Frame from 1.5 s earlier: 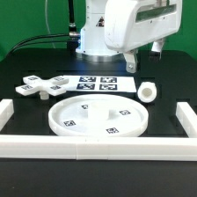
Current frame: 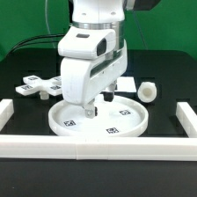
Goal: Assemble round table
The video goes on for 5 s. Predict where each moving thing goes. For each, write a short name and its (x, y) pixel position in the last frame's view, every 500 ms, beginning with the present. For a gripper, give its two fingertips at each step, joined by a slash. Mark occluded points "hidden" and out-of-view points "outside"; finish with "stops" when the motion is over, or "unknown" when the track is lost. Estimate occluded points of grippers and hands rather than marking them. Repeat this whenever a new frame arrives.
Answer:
white round tabletop: (98, 117) (98, 118) (97, 118) (106, 120) (119, 121) (133, 120) stops
gripper: (92, 115)/(106, 102) (88, 122)/(102, 108) (92, 121)/(101, 112) (92, 121)/(101, 112) (121, 126)/(126, 116) (129, 124)/(134, 114) (127, 127)/(135, 111) (122, 95)/(136, 84) (127, 84)/(147, 76) (124, 83)/(154, 79) (132, 86)/(163, 86)

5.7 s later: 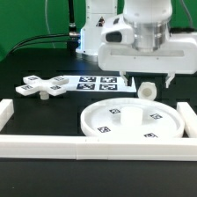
white cylindrical table leg: (147, 91) (147, 91) hidden hidden hidden hidden hidden hidden (141, 72) (136, 75) (132, 78)
gripper: (133, 86)/(163, 88) (132, 87)/(161, 88) (134, 87)/(162, 88) (134, 94)/(162, 94) (137, 95)/(160, 96) (138, 93)/(156, 93) (137, 69)/(157, 66) (132, 74)/(152, 70) (130, 74)/(151, 71) (125, 70)/(146, 67) (119, 72)/(141, 71)

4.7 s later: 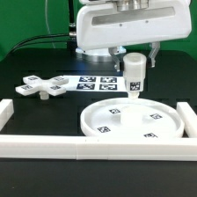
white cylindrical table leg: (135, 75) (131, 81) (133, 84) (134, 88) (133, 91) (132, 91) stops
gripper: (122, 71)/(144, 68) (120, 73)/(142, 72) (122, 76)/(144, 74) (124, 82)/(145, 81) (124, 83)/(146, 82) (115, 78)/(149, 77) (112, 68)/(147, 66) (115, 75)/(150, 71) (116, 79)/(150, 74) (115, 80)/(149, 75) (118, 81)/(139, 78)

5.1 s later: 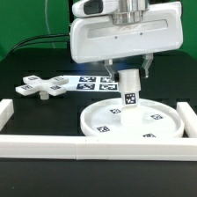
white cylindrical table leg: (130, 90) (130, 91) (132, 91) (134, 91) (136, 91) stops
gripper: (118, 81)/(139, 78) (119, 80)/(141, 78) (123, 79)/(141, 80) (131, 79)/(143, 82) (127, 78)/(148, 82) (122, 80)/(153, 80) (122, 82)/(157, 79) (124, 86)/(154, 79) (130, 87)/(152, 78) (137, 89)/(144, 80) (144, 91)/(138, 82)

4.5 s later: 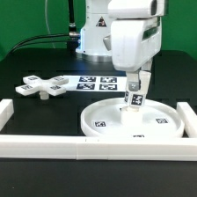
white cylindrical table leg: (137, 91) (137, 91) (137, 91) (137, 91) (136, 92) (136, 91) (135, 91) (133, 91) stops
gripper: (137, 89)/(144, 80) (144, 91)/(138, 82) (141, 91)/(133, 84) (140, 91)/(134, 85) (134, 91)/(136, 85) (128, 90)/(142, 86) (126, 90)/(144, 86) (122, 88)/(144, 89) (123, 88)/(143, 90) (126, 88)/(140, 91) (132, 87)/(134, 92)

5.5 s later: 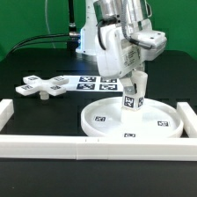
gripper: (140, 87)/(132, 93) (140, 85)/(134, 94) (124, 87)/(138, 93) (118, 88)/(144, 91) (116, 90)/(151, 86) (115, 92)/(148, 85) (121, 93)/(144, 83) (120, 94)/(136, 83) (136, 94)/(136, 82) (142, 94)/(133, 82) (138, 93)/(133, 85)

